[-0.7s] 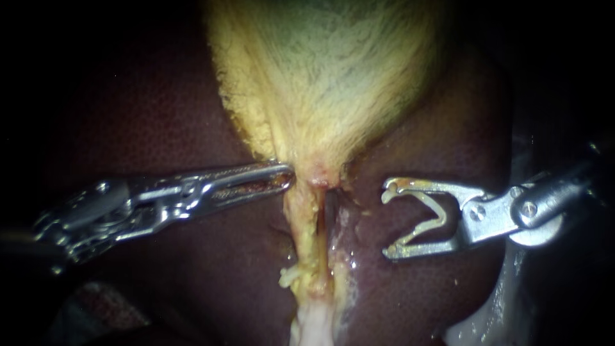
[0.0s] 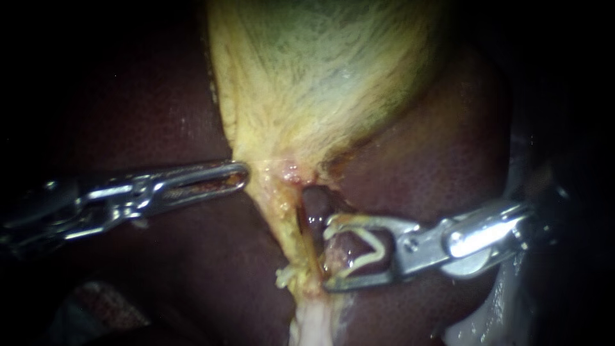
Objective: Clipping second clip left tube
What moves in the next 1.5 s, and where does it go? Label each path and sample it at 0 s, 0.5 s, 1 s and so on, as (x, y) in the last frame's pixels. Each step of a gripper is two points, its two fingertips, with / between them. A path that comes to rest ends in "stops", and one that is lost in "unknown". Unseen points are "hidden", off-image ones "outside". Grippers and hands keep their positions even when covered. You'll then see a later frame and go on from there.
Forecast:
white surgical clip: (355, 250) (316, 256) (311, 246) (285, 268)
left gripper: (247, 170)/(247, 181) (236, 178)/(237, 190) (239, 185)/(240, 197) (251, 183)/(252, 195)
right gripper: (328, 222)/(325, 285) (293, 229)/(289, 287) (291, 219)/(286, 274) (262, 248)/(258, 302)

